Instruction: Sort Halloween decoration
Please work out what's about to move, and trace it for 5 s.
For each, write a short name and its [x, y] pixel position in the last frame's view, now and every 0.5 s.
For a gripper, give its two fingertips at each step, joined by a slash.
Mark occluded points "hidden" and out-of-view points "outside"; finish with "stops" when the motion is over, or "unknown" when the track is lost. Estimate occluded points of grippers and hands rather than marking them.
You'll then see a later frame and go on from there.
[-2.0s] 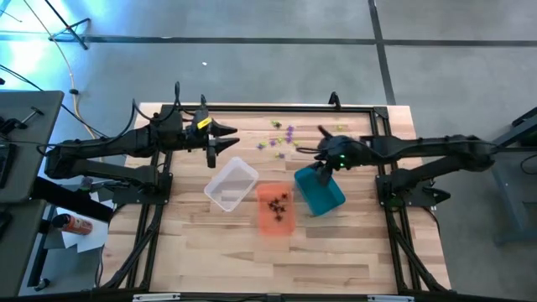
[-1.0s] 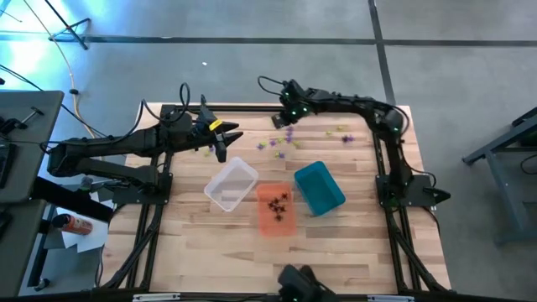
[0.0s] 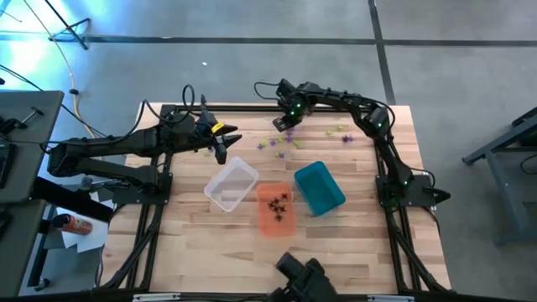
black toy spider: hidden [297, 121] [296, 120] [302, 122] hidden hidden hidden [290, 159] [290, 173] [284, 189] [277, 193]
purple toy spider: [290, 129] [297, 124] [297, 123] [305, 125] [312, 130] [316, 135] hidden hidden hidden [316, 136] hidden
robot's right gripper: [290, 127]/[290, 127] [304, 117]/[304, 117] [294, 115]/[294, 115] [303, 119]/[303, 119] [304, 134]/[304, 134] [303, 133]/[303, 133] [297, 139]/[297, 139] [287, 154]/[287, 154] [288, 169]/[288, 169] [281, 185]/[281, 185] [280, 189]/[280, 189]

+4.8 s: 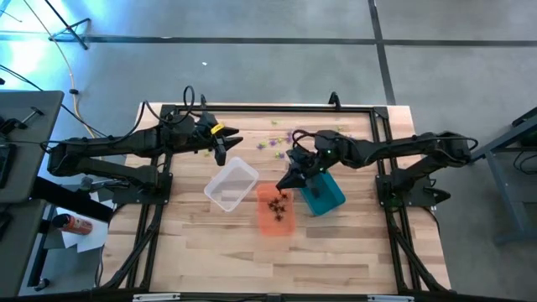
robot's right gripper: [278, 187]/[278, 187] [272, 192]/[272, 192] [276, 202]/[276, 202] [276, 205]/[274, 197] [295, 182]/[294, 174] [298, 146]/[298, 138] [297, 134]/[297, 126] [332, 129]/[341, 127] [342, 134]/[351, 134] stops

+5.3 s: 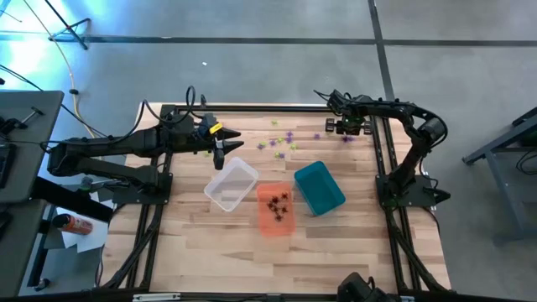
black toy spider: [347, 138] [346, 138] [346, 138] [343, 136] [328, 129] [309, 126] [286, 144] [282, 167] [273, 194] hidden hidden
robot's right gripper: [344, 133]/[349, 134] [344, 135]/[349, 135] [344, 135]/[347, 135] [344, 135]/[344, 135] [337, 112]/[337, 112] [307, 119]/[307, 119] [284, 148]/[284, 148] [283, 154]/[283, 154] [272, 190]/[272, 190] [276, 200]/[276, 200] [274, 203]/[274, 203]

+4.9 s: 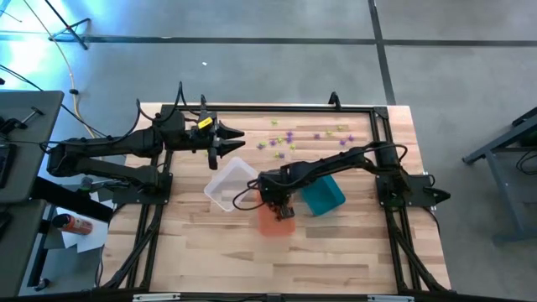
green toy spider: [207, 154] [207, 154] [207, 154] [207, 154] [207, 154] [207, 154] hidden hidden [216, 145] [215, 140] [219, 133]
robot's left gripper: [244, 135]/[245, 142] [244, 135]/[245, 142] [244, 135]/[245, 142] [244, 137]/[245, 145] [242, 140]/[243, 146] [213, 142]/[220, 144] [203, 152]/[210, 152] [202, 155]/[209, 155] [205, 156]/[207, 156] [210, 162]/[210, 162] [219, 137]/[219, 137]
robot's right gripper: [274, 201]/[274, 201] [274, 201]/[272, 193] [303, 178]/[303, 169] [309, 159]/[311, 153] [301, 156]/[303, 148] [302, 156]/[304, 149] [303, 153]/[306, 147] [303, 153]/[306, 147] [303, 153]/[306, 147] [303, 153]/[306, 146] [302, 146]/[305, 140]

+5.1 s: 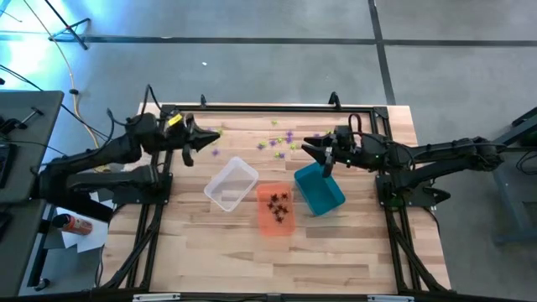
green toy spider: [220, 132] [226, 147] [232, 152] [243, 164] hidden [312, 175] [311, 180] stops
robot's left gripper: [220, 135]/[220, 135] [227, 149]/[227, 149] [228, 151]/[228, 151] [252, 168]/[252, 168] [299, 173]/[299, 173] [309, 178]/[309, 178] [303, 177]/[304, 184] [272, 130]/[275, 140] [240, 134]/[241, 142] [239, 133]/[240, 141] [240, 143]/[240, 151]
robot's right gripper: [302, 146]/[304, 139] [302, 147]/[304, 141] [302, 147]/[304, 141] [311, 129]/[312, 122] [315, 122]/[315, 115] [315, 121]/[315, 115] [315, 121]/[316, 114] [313, 119]/[314, 114] [292, 139]/[297, 136] [291, 143]/[297, 143] [290, 144]/[297, 145]

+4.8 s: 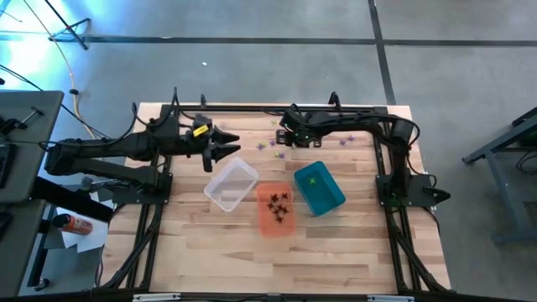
green toy spider: [293, 146] hidden hidden hidden hidden hidden hidden hidden hidden [314, 192] [314, 192]
robot's right gripper: [289, 144]/[295, 145] [295, 146]/[301, 146] [294, 142]/[295, 142] [304, 148]/[304, 147] [312, 164]/[312, 164] [321, 176]/[321, 176] [313, 189]/[314, 189] [313, 190]/[314, 189] [308, 189]/[316, 182] [313, 151]/[321, 142] [299, 152]/[302, 139]

